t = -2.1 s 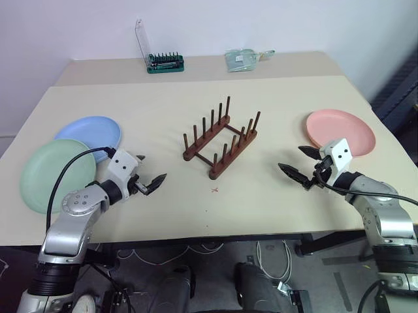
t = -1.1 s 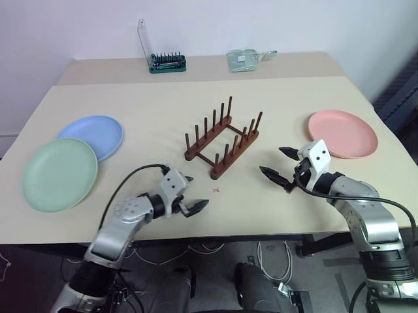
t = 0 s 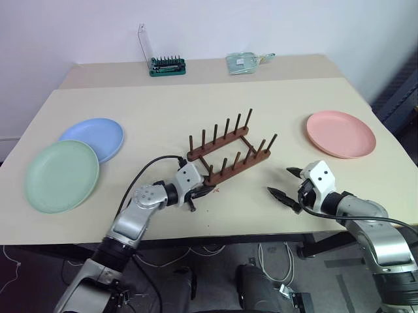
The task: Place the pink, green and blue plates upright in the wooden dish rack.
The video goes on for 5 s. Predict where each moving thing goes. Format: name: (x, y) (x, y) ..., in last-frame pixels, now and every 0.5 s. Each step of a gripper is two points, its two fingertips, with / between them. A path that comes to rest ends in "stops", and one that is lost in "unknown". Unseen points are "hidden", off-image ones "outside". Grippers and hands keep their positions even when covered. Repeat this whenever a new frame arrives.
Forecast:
pink plate: (342, 134) (342, 134) (342, 134) (342, 134) (342, 134) (342, 134) (343, 134) (339, 116) (283, 67) (272, 92) (270, 119)
left gripper: (206, 178)/(216, 186) (204, 186)/(211, 193) (203, 194)/(208, 198) (205, 195)/(207, 197) (197, 183)/(199, 185) (194, 181)/(196, 183) (205, 187)/(207, 189) stops
right gripper: (266, 187)/(286, 168) (266, 185)/(279, 171) (263, 182)/(270, 175) (261, 180)/(264, 178) (268, 172)/(274, 166) (286, 164)/(298, 151) (322, 149)/(326, 141) (318, 132)/(322, 129) (282, 83)/(289, 81) (276, 96)/(283, 94) (278, 95)/(286, 92)

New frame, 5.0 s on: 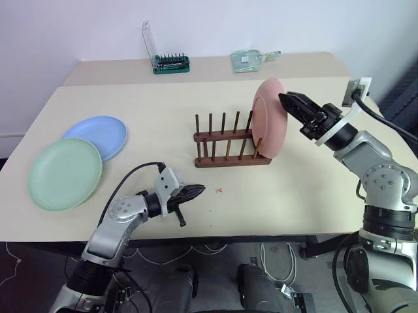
green plate: (59, 175) (59, 175) (59, 175) (59, 175) (65, 172) (94, 135) (146, 72) (184, 80) (188, 81) (201, 65) (225, 77)
left gripper: (204, 186)/(206, 188) (165, 158)/(180, 167) (70, 152)/(88, 163) (17, 173)/(23, 181) (40, 188)/(41, 195) (57, 149)/(59, 153) (101, 70)/(104, 75) (140, 74)/(145, 77) (114, 67)/(132, 60) (47, 55)/(73, 44) (145, 130)/(164, 139)
right gripper: (278, 95)/(286, 92) (253, 100)/(263, 86) (217, 124)/(226, 103) (202, 139)/(209, 119) (201, 140)/(208, 120) (200, 140)/(207, 115) (194, 139)/(201, 104) (192, 129)/(195, 101) (193, 118)/(193, 111) (199, 99)/(202, 94) (219, 89)/(226, 89)

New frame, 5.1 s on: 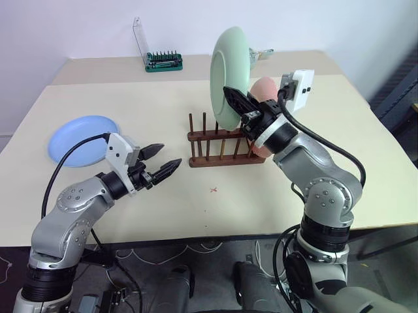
green plate: (230, 79) (235, 96) (235, 110) (232, 119) stops
blue plate: (84, 141) (84, 141) (84, 141) (84, 141) (84, 141) (91, 139) (102, 132) (140, 78) (176, 44) (187, 40) (178, 35)
left gripper: (165, 145)/(182, 158) (171, 146)/(188, 161) (173, 147)/(189, 163) (138, 141)/(158, 146) (56, 139)/(79, 123) (51, 158)/(57, 150) (72, 147)/(73, 152) (100, 88)/(103, 93) (129, 52)/(133, 57) (107, 44)/(120, 34) (27, 31)/(52, 3)
right gripper: (223, 87)/(231, 88) (226, 97)/(234, 97) (223, 97)/(239, 95) (208, 96)/(236, 79) (186, 104)/(210, 67) (182, 116)/(200, 80) (182, 122)/(199, 85) (182, 122)/(193, 83) (184, 109)/(188, 78) (184, 95)/(184, 77) (168, 80)/(168, 73)

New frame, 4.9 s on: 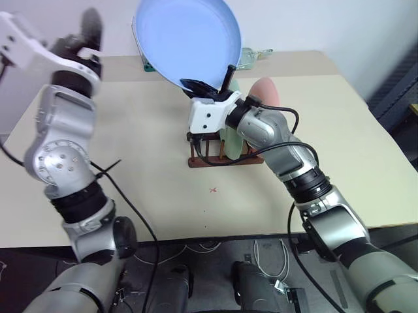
blue plate: (188, 39) (181, 57) (184, 85) (190, 92) (195, 96) (200, 89) (203, 88) (204, 103) (202, 111) (201, 119) (201, 122)
left gripper: (65, 38)/(92, 8) (63, 74)/(90, 61) (108, 128)/(138, 132) (112, 131)/(140, 136) (114, 134)/(142, 138) (118, 136)/(144, 141) (121, 140)/(146, 145) (123, 140)/(148, 145) (126, 140)/(152, 146) (130, 141)/(155, 147) (133, 140)/(157, 147)
right gripper: (181, 87)/(180, 80) (170, 83)/(174, 79) (174, 86)/(181, 86) (178, 88)/(185, 88) (184, 89)/(190, 88) (190, 74)/(197, 74) (196, 66)/(204, 65) (203, 71)/(212, 70) (224, 56)/(241, 53) (246, 41)/(270, 36) (292, 80)/(317, 70)

